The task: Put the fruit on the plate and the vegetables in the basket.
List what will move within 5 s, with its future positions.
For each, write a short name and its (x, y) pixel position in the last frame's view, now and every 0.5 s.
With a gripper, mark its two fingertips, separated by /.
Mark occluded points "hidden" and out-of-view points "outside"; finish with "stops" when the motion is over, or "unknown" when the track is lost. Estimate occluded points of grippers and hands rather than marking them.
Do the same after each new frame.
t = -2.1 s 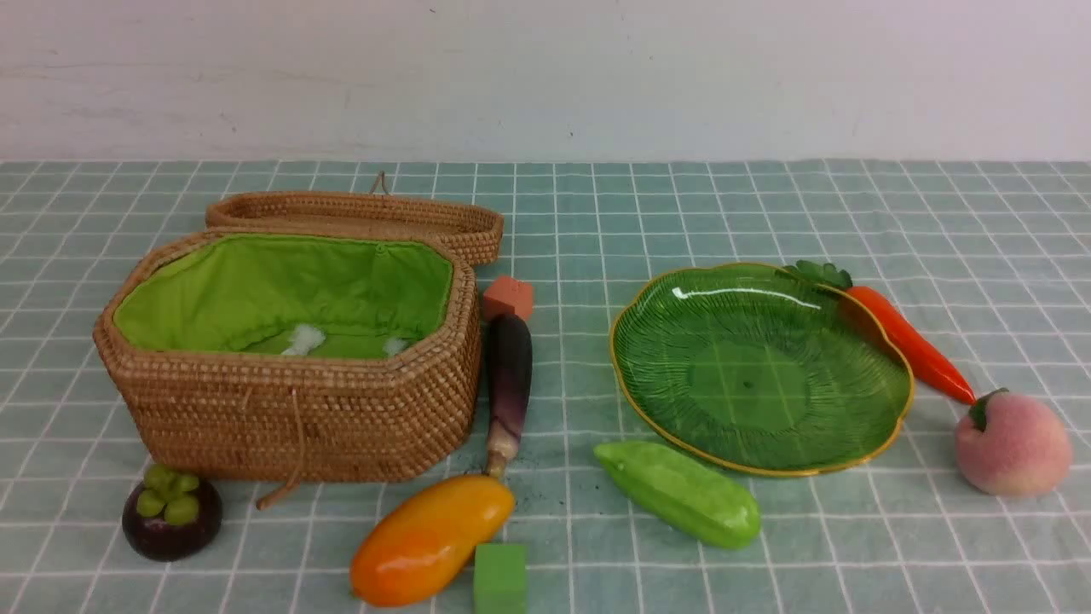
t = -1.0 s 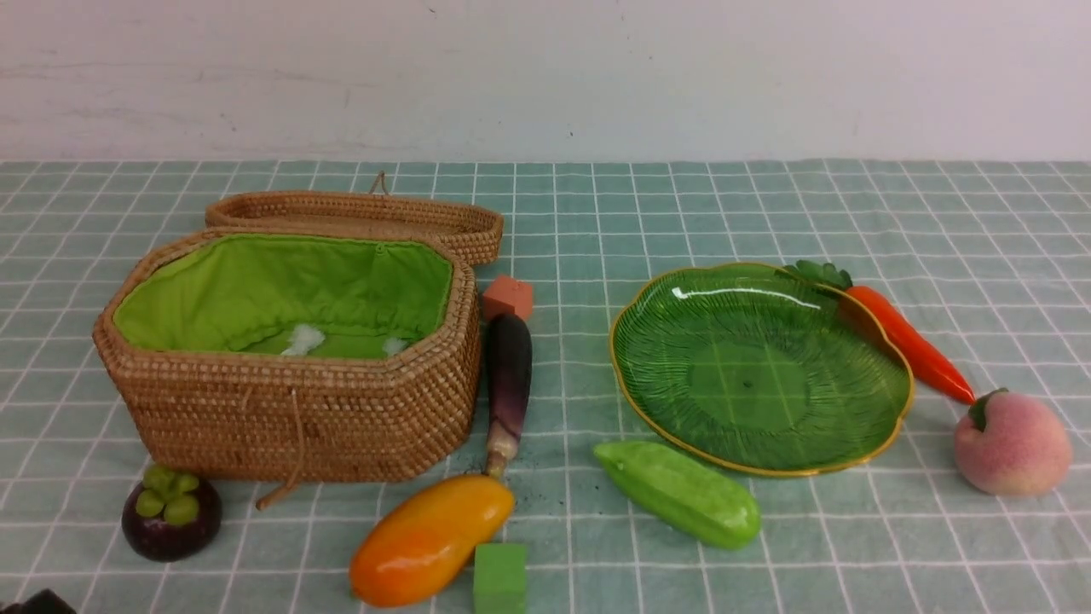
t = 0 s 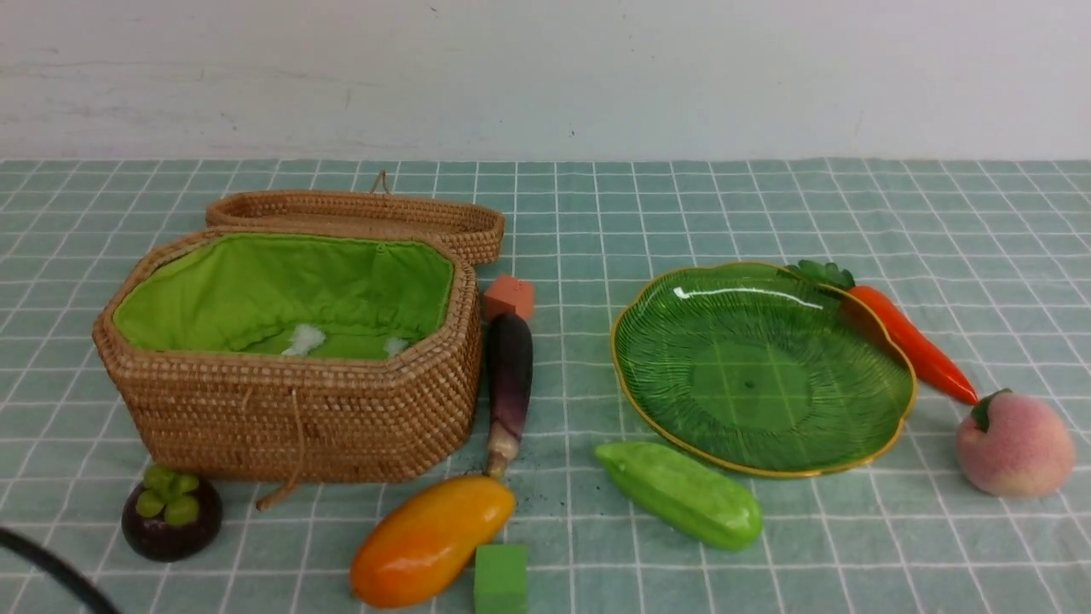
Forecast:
dark purple mangosteen: (172, 513) (172, 513) (172, 513) (174, 513) (335, 463) (600, 379) (709, 395) (709, 408) stops
robot's left gripper: outside (110, 557)/(111, 557) (115, 513)/(215, 517) (149, 502)/(223, 515) (86, 479)/(174, 487) (530, 358)/(604, 405) (688, 373)/(742, 418) (680, 330)/(758, 377) (521, 392)/(521, 392) (353, 525)/(415, 582) (386, 529)/(442, 584)

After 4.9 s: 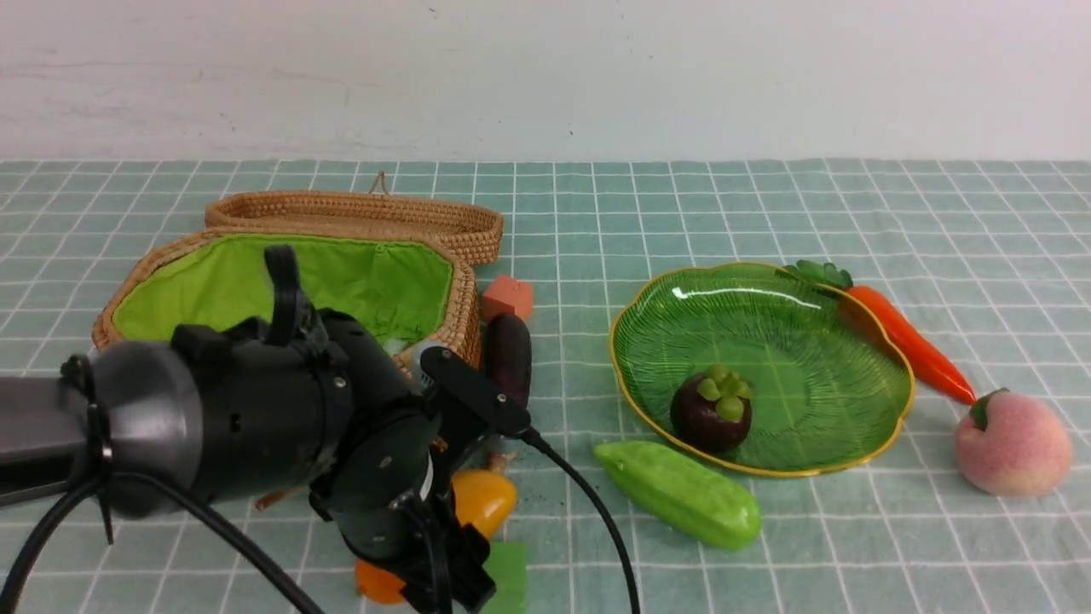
orange mango: (435, 536) (471, 524) (736, 310) (731, 329) (726, 348) stops
robot's left gripper: (384, 529)/(442, 585) (409, 514)/(470, 574) (683, 309)/(755, 348) (696, 297)/(766, 340) (624, 255)/(674, 283) (518, 368)/(569, 397) (503, 381)/(555, 415) (497, 392)/(547, 426) (501, 381)/(552, 411) (494, 380)/(538, 404) (488, 388)/(526, 410)

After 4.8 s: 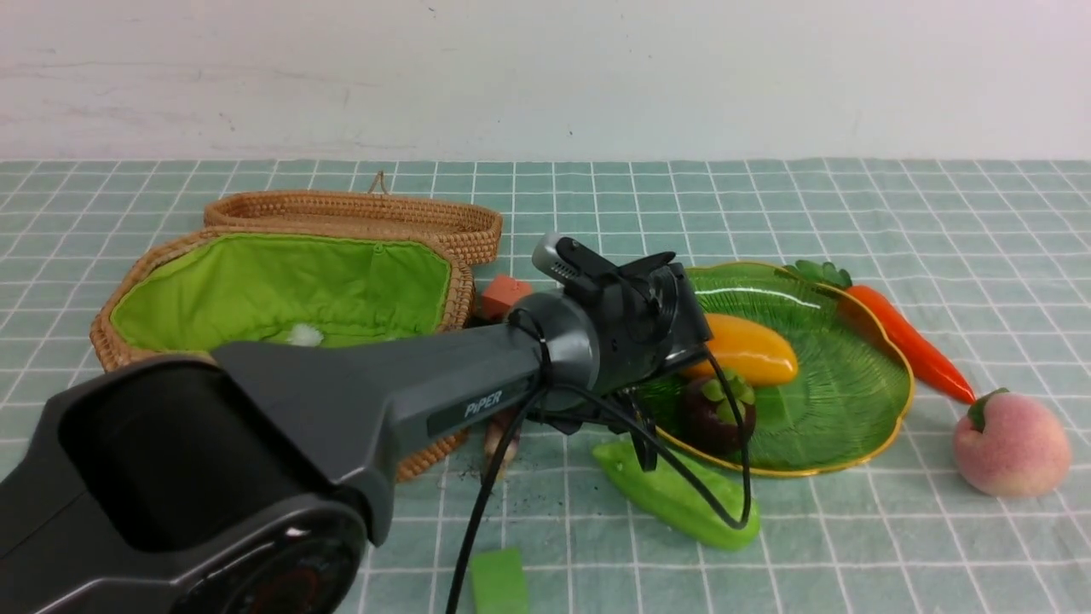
purple eggplant: (510, 392) (512, 395) (531, 393) (561, 357) (453, 273) (290, 285) (305, 342) (315, 355) stops
robot's left gripper: (491, 385)/(530, 407) (492, 393)/(523, 412) (520, 383)/(555, 398) (550, 376)/(586, 393) (431, 246)/(462, 281) (251, 273)/(255, 312) (231, 235)/(263, 307) (315, 156)/(315, 156) (169, 534)/(169, 534) (94, 566)/(94, 566) (97, 566)/(97, 566)
robot's right gripper: outside outside outside outside outside outside outside (1083, 458)/outside (776, 506)/(782, 501) (679, 551)/(723, 488) (674, 540)/(711, 480)

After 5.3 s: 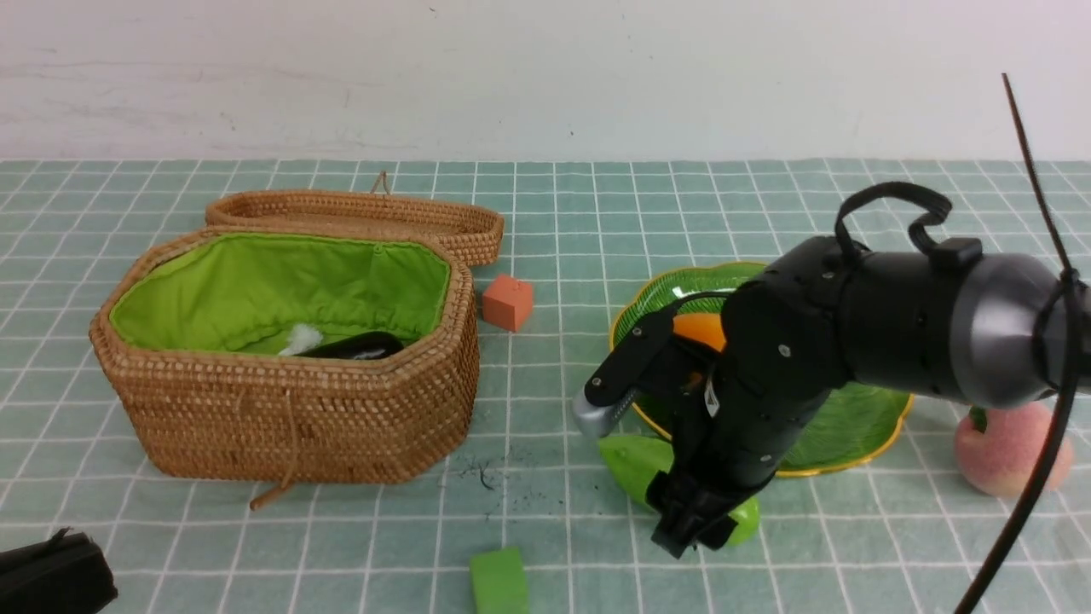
green bitter gourd: (680, 489) (679, 488) (675, 492) (670, 498) (671, 497) (671, 496) (659, 500) (528, 391) (335, 226) (284, 299) (277, 327)
robot's right gripper: (673, 539)/(709, 479) (685, 523)/(707, 484) (680, 520)/(687, 512) (680, 526)/(695, 511) (659, 522)/(701, 465) (661, 538)/(700, 479) (656, 565)/(693, 513) (627, 492)/(671, 450) (348, 258)/(391, 208) (313, 303)/(376, 237) (849, 218)/(852, 217)

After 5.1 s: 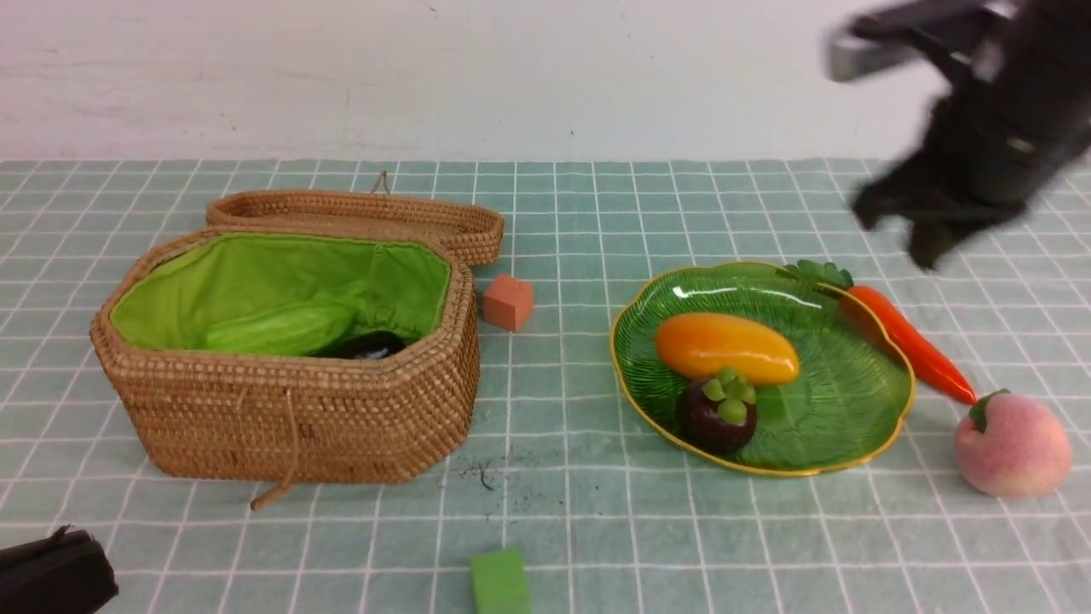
pink peach: (1013, 443) (1011, 442) (1010, 441) (987, 432) (887, 393) (826, 374) (823, 385) (821, 395) stops
orange carrot with green leaves: (892, 333) (892, 333) (892, 333) (892, 333) (892, 333) (892, 333) (892, 333) (892, 333) (892, 331) (877, 317) (636, 138)
robot's left gripper: (99, 564)/(100, 565) (98, 566)/(99, 568) (97, 567)/(99, 570) (97, 568)/(100, 571) (82, 519)/(84, 522) (81, 515)/(84, 518) (80, 514)/(84, 519) (80, 514)/(85, 519) (79, 513)/(85, 519) (77, 511)/(84, 518) (20, 477)/(25, 480)
robot's right gripper: (932, 263)/(932, 262) (1033, 419)/outside (966, 419)/(1059, 441) (974, 420)/(1050, 434) (813, 313)/(879, 311) (817, 335)/(896, 319) (993, 344)/(1042, 323) (928, 360)/(963, 334) (908, 381)/(932, 362) (927, 365)/(947, 354) (682, 210)/(699, 190)

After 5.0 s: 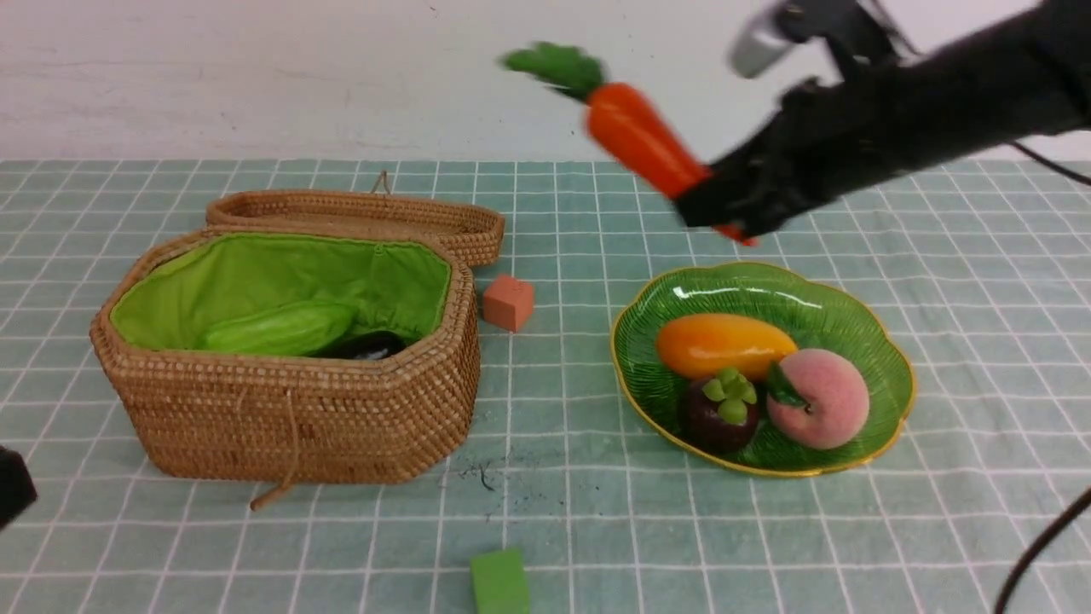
robot's left gripper: (20, 477)/(25, 480) outside outside (38, 554)/(38, 554) outside outside outside outside outside outside outside
robot's right gripper: (682, 210)/(699, 190) (306, 273)/(327, 240) (463, 253)/(518, 201) (863, 307)/(863, 307) (983, 460)/(984, 460) outside outside outside stops

